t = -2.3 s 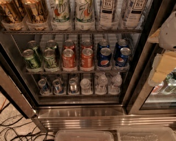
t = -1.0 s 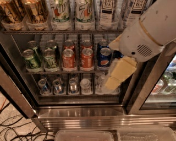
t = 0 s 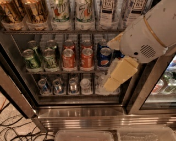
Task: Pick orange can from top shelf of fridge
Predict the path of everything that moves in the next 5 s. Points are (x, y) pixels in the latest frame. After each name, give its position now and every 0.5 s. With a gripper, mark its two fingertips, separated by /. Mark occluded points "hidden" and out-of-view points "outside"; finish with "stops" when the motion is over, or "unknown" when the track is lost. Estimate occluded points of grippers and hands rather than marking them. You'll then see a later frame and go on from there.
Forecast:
robot gripper: (102, 91)/(107, 44) (101, 94)/(106, 51) (92, 91)/(99, 55) (81, 90)/(90, 53) (74, 90)/(86, 53) (67, 92)/(82, 55) (56, 98)/(77, 56) (54, 93)/(77, 53) (48, 84)/(76, 49) (49, 80)/(78, 46) (47, 77)/(79, 45)

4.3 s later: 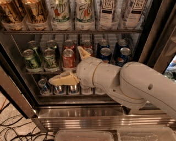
robot gripper: (49, 81)/(78, 47) (47, 78)/(79, 45) (36, 74)/(72, 42) (23, 70)/(64, 40) (18, 69)/(59, 41) (7, 72)/(50, 38) (4, 63)/(45, 32) (0, 55)/(40, 25) (0, 50)/(39, 21) (0, 45)/(41, 20) (0, 41)/(42, 19)

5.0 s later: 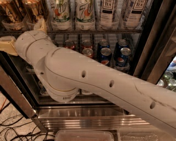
robot gripper: (0, 41)/(42, 19) (0, 38)/(39, 19) (1, 35)/(34, 20) (1, 32)/(30, 21) (1, 31)/(28, 20) (0, 30)/(26, 19) (0, 31)/(28, 18) (0, 27)/(28, 16) (0, 23)/(26, 12) (0, 19)/(24, 9) (0, 19)/(23, 8)

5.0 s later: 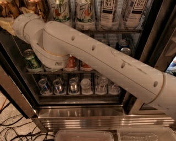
orange LaCroix can: (10, 14) (10, 14) (10, 14) (10, 14) (10, 13) (10, 13) (10, 13) (9, 13) (8, 10) (6, 8) (4, 10)
robot gripper: (0, 19)/(23, 8) (0, 19)/(22, 7) (0, 18)/(22, 6) (0, 18)/(20, 5) (0, 17)/(18, 5) (0, 16)/(16, 5) (0, 15)/(16, 5) (0, 15)/(15, 4) (0, 12)/(13, 2) (0, 10)/(10, 0) (0, 13)/(8, 0)

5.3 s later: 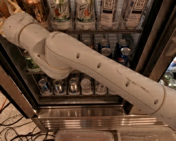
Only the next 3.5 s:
orange LaCroix can: (4, 12) (5, 19) (8, 26) (13, 31) (17, 37) (24, 40) (30, 44) (36, 47)
robot gripper: (0, 16)/(7, 0) (0, 27)/(6, 9) (1, 35)/(12, 16) (2, 41)/(20, 23) (4, 47)/(28, 29) (10, 50)/(34, 33) (17, 53)/(41, 36) (23, 56)/(46, 39)

